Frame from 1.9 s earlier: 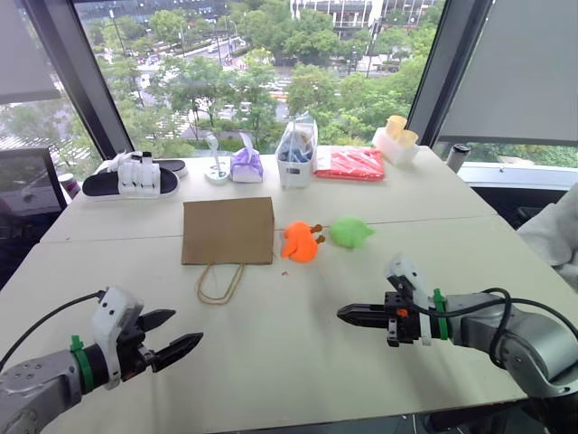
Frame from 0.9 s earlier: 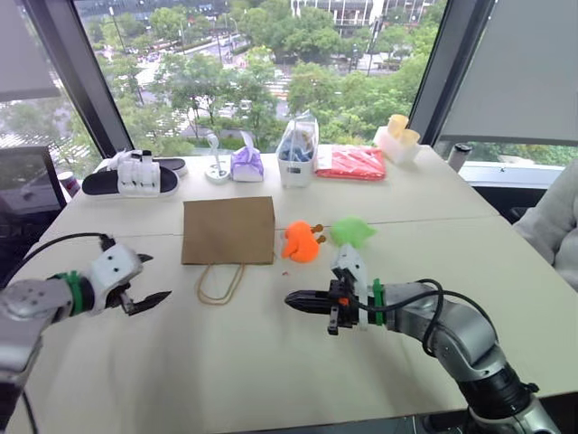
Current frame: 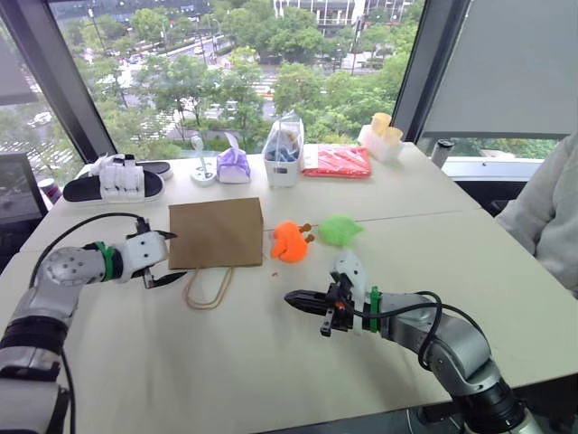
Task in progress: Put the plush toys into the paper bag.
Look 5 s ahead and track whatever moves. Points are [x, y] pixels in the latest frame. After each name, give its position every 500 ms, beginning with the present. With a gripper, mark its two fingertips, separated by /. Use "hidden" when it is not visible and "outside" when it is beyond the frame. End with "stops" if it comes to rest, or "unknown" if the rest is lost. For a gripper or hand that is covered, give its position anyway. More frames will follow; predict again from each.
brown paper bag: [216, 235] [216, 235] [216, 235] [220, 247] [228, 265] [219, 270] [210, 280] [200, 293] [197, 301] [199, 295] [199, 290]
orange plush toy: [290, 241] [290, 241] [290, 241] [290, 241] [288, 240] [286, 240] [283, 241] [280, 241] stops
green plush toy: [339, 231] [339, 231] [339, 231] [339, 231] [335, 230] [332, 230] [329, 229] [326, 229] stops
left gripper: [177, 236]/[187, 272] [186, 255]/[191, 295] [209, 263]/[210, 281] [221, 262]/[223, 268] [248, 263]/[250, 266] [250, 254]/[252, 257] [241, 233]/[242, 235] [259, 227]/[259, 229] [261, 228]/[261, 230] [264, 220]/[264, 223] [260, 217]/[260, 220]
right gripper: [284, 298]/[285, 296] [282, 297]/[284, 294] [286, 293]/[288, 290] [282, 291]/[284, 289] [260, 279]/[262, 276] [236, 278]/[238, 274] [225, 281]/[227, 275] [214, 287]/[220, 275] [208, 292]/[218, 275] [203, 299]/[216, 280] [202, 299]/[217, 281]

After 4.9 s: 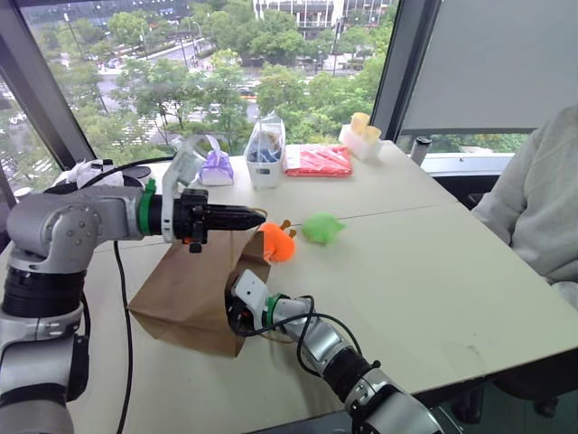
brown paper bag: [201, 290] [193, 288] [196, 283] [190, 283] [184, 284] [187, 283] [190, 281] [195, 279] [190, 282] [183, 276] [185, 263]
orange plush toy: [275, 241] [275, 241] [279, 241] [275, 240] [271, 239] [285, 245] [278, 257] [247, 269] [233, 276] [214, 277] [210, 270]
left gripper: [266, 217]/[266, 220] [238, 217]/[238, 219] [226, 207]/[226, 209] [220, 208]/[220, 210] [215, 209]/[215, 211] [223, 208]/[223, 210] [230, 208]/[230, 210] [235, 210]/[235, 212] [241, 214]/[241, 216] [238, 207]/[238, 209] [229, 193]/[229, 194]
right gripper: [199, 303]/[214, 283] [217, 286]/[230, 272] [266, 265]/[282, 250] [270, 257]/[281, 243] [274, 249]/[281, 235] [295, 254]/[301, 243] [292, 264]/[298, 253] [260, 269]/[266, 258] [236, 275]/[242, 264] [213, 273]/[219, 263] [213, 265]/[220, 255]

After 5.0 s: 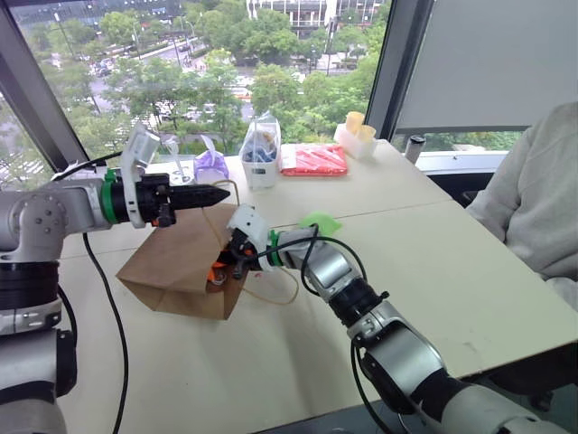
brown paper bag: [185, 263] [198, 269] [201, 267] [204, 265] [206, 265] [207, 265] [208, 264] [210, 263] [212, 261] stops
orange plush toy: [210, 270] [217, 269] [214, 270] [219, 268] [221, 268] [221, 269] hidden [225, 262] stops
green plush toy: [319, 227] [322, 227] [319, 228] [317, 229] [307, 212] [242, 255] [241, 272] [248, 272] [254, 269] stops
left gripper: [229, 193]/[229, 194] [229, 193]/[229, 195] [228, 184]/[228, 186] [224, 181]/[224, 183] [228, 181]/[228, 183] [232, 182]/[232, 184] [228, 176]/[228, 178] [225, 174]/[225, 176] stops
right gripper: [213, 265]/[220, 255] [219, 264]/[235, 235] [312, 226]/[334, 215] [312, 229]/[327, 222] [308, 212]/[316, 208] [246, 254]/[252, 248] [226, 262]/[233, 241] [230, 253]/[250, 230] [283, 255]/[308, 242] [303, 269]/[318, 265] [301, 263]/[306, 262]

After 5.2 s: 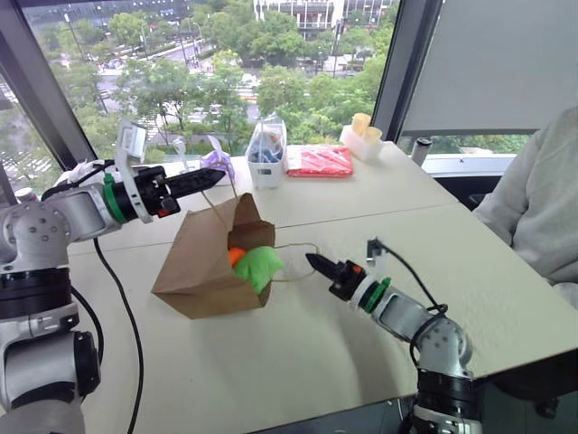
brown paper bag: [214, 260] [284, 250] [304, 265] [308, 264] [313, 265] [315, 266] [320, 268] [325, 270] [326, 265] [325, 255] [321, 247]
orange plush toy: [229, 261] [301, 246] [316, 261] [318, 261] [322, 260] hidden hidden hidden hidden hidden hidden
green plush toy: [258, 267] [269, 259] [294, 277] [297, 276] [301, 276] hidden hidden hidden hidden hidden hidden
left gripper: [225, 172]/[225, 174] [243, 169]/[243, 171] [250, 178]/[253, 181] [226, 234]/[233, 237] [241, 262]/[258, 281] [266, 272]/[280, 292] [285, 278]/[295, 291] [305, 284]/[309, 291] [299, 265]/[304, 279] [291, 241]/[298, 266] [281, 216]/[291, 250]
right gripper: [305, 255]/[309, 254] [329, 181]/[331, 179] [321, 201]/[326, 197] [340, 266]/[350, 263] [319, 288]/[327, 284] [307, 287]/[314, 284] [304, 286]/[309, 282] [300, 284]/[304, 280] [303, 290]/[308, 286] [308, 298]/[314, 294] [309, 303]/[316, 299]

